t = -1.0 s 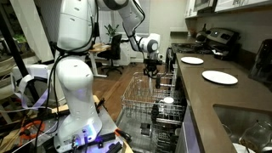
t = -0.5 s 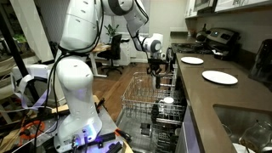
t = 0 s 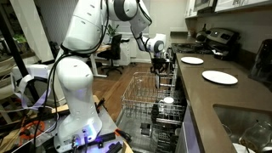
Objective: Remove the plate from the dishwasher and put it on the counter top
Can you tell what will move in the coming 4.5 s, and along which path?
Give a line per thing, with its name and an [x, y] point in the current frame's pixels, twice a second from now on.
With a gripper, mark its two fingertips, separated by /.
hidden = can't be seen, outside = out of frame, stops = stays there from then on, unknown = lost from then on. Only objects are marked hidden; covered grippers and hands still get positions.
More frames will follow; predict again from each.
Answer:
kitchen knife with black handle: [158, 80] [159, 81] [160, 83] [160, 85] [160, 86] stops
gripper: [158, 77]/[156, 77] [160, 77]/[158, 77] [160, 79]/[159, 79] [160, 81]/[159, 81] [160, 82]/[159, 82] [160, 84]/[159, 84] [160, 85]/[158, 85] [162, 84]/[156, 83] [163, 82]/[154, 80] [163, 77]/[154, 76]

